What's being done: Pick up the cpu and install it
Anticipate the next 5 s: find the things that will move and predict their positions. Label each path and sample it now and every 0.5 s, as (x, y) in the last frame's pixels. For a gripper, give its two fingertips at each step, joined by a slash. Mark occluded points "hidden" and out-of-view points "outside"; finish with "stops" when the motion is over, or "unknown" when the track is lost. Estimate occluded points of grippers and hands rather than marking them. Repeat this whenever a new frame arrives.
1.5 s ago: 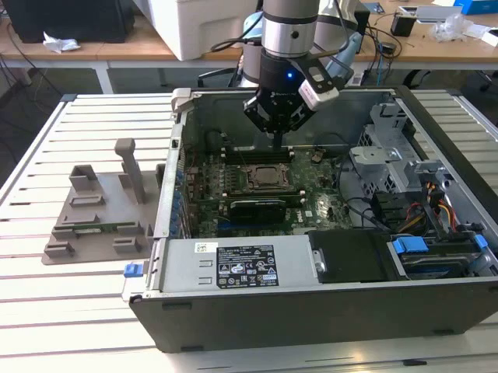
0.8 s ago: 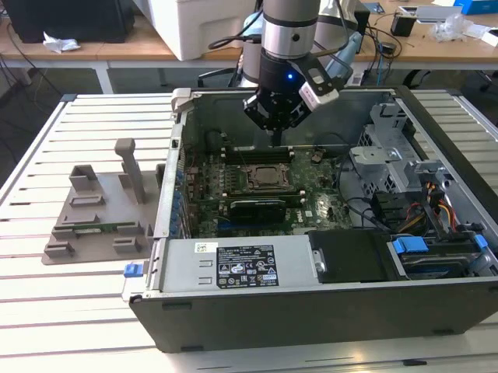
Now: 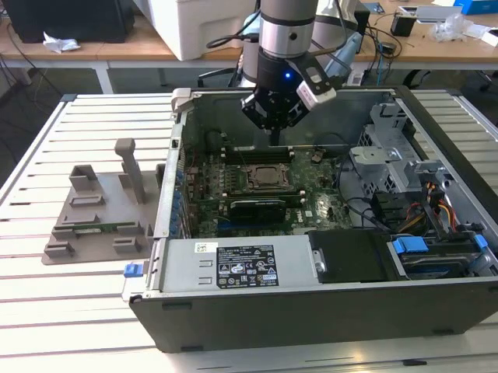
metal CPU socket lever: (240, 153) (240, 153) (240, 153) (240, 153) (240, 153) (240, 153) (240, 153) (244, 154) (255, 156) (262, 158) (262, 158)
gripper: (273, 143)/(272, 143) (273, 142)/(273, 142) (273, 138)/(272, 138) (262, 137)/(262, 137) (247, 138)/(247, 138) (232, 140)/(231, 140) (226, 141)/(226, 141) (236, 142)/(236, 142) (249, 144)/(249, 144) (253, 145)/(253, 145) (253, 145)/(253, 145)

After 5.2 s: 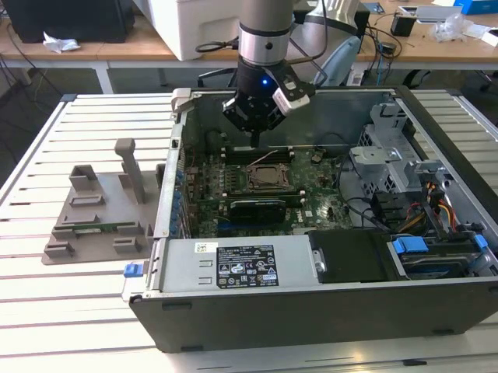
gripper: (253, 145)/(253, 145) (253, 147)/(253, 147) (253, 149)/(253, 149) (253, 150)/(253, 150) (256, 154)/(256, 154) (259, 155)/(259, 155) (262, 157)/(261, 157) (264, 159)/(263, 159) (267, 160)/(267, 160) stops

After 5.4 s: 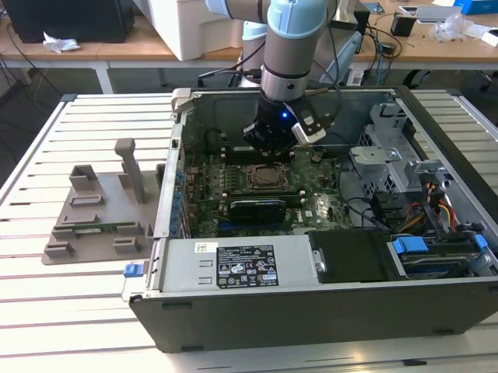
gripper: (269, 162)/(269, 162) (269, 161)/(269, 161) (269, 163)/(269, 163) (269, 164)/(269, 164) (271, 164)/(270, 164) (272, 164)/(272, 164) (273, 164)/(273, 164) (274, 164)/(273, 164) (275, 161)/(274, 161) (275, 168)/(275, 168) (276, 173)/(276, 173)

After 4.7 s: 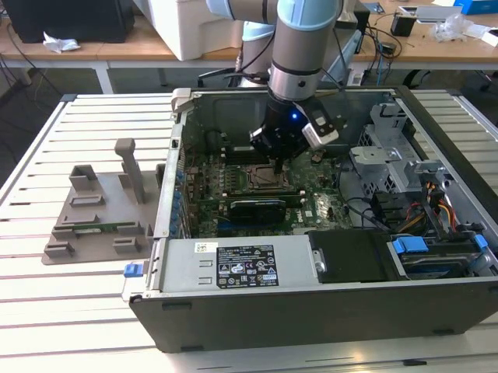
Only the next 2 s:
gripper: (276, 171)/(276, 171) (277, 171)/(276, 171) (278, 161)/(277, 161) (279, 154)/(278, 155) (279, 154)/(278, 154)

